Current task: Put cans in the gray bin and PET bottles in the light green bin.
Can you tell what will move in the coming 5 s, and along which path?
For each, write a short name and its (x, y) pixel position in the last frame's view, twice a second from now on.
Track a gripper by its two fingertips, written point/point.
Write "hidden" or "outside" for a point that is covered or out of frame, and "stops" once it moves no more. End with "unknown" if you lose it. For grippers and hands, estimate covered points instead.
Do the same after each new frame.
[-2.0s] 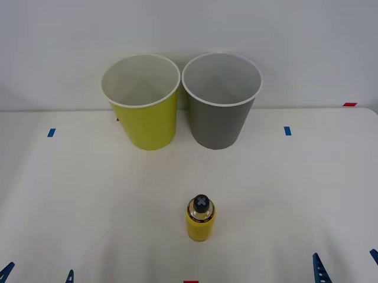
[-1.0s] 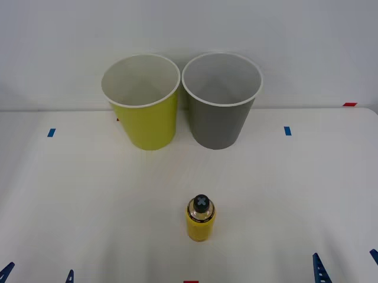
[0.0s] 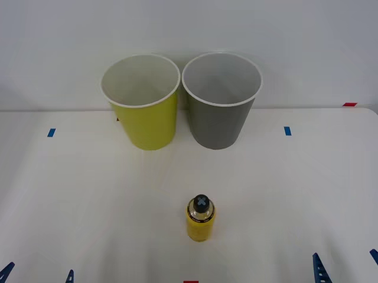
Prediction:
yellow PET bottle with black cap: (201, 219) (201, 219) (201, 219) (201, 219) (201, 219) (201, 219) (201, 219) (201, 219) (202, 218) (205, 215) (210, 210)
robot's right gripper: (319, 256)/(371, 252) (319, 256)/(371, 252) (319, 256)/(371, 252) (317, 259)/(370, 257) (285, 257)/(332, 245) (235, 253)/(273, 227) (202, 250)/(236, 219) (182, 231)/(215, 201) (176, 218)/(209, 191) (190, 204)/(199, 198) (197, 197)/(203, 192)

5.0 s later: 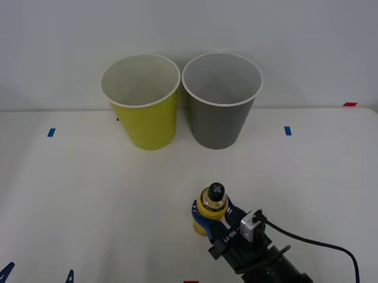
yellow PET bottle with black cap: (210, 210) (213, 187) (216, 154) (212, 119) (198, 83) (174, 53) (152, 35) (137, 27) (124, 21) (129, 21) (131, 20)
robot's right gripper: (197, 197)/(203, 192) (201, 173)/(207, 169) (201, 133)/(208, 129) (193, 107)/(200, 103) (176, 68)/(184, 64) (148, 30)/(158, 28) (127, 8)/(137, 7) (109, 1)/outside (102, 1)/outside (107, 1)/outside (109, 2)/outside

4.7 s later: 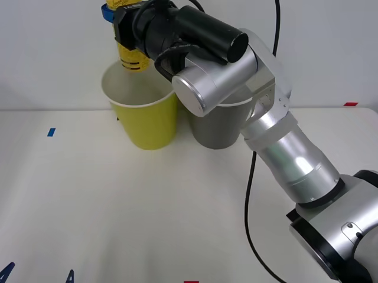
yellow PET bottle with black cap: (129, 21) (133, 19) (135, 47) (137, 77) (139, 107) (138, 108) stops
robot's right gripper: (107, 1)/outside (113, 3)/(122, 2) outside outside outside outside (94, 6)/outside (193, 19)/(246, 7) (271, 50)/(323, 42) (295, 82)/(345, 78) (298, 87)/(347, 87)

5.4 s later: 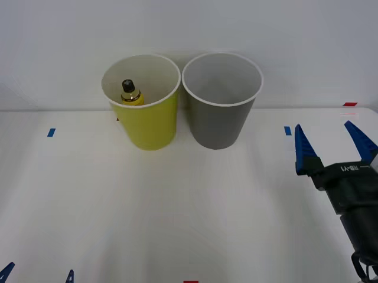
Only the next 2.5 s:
robot's right gripper: (300, 125)/(346, 122) (312, 177)/(358, 174) (328, 214)/(376, 213) (338, 250)/outside (339, 265)/outside (337, 268)/outside

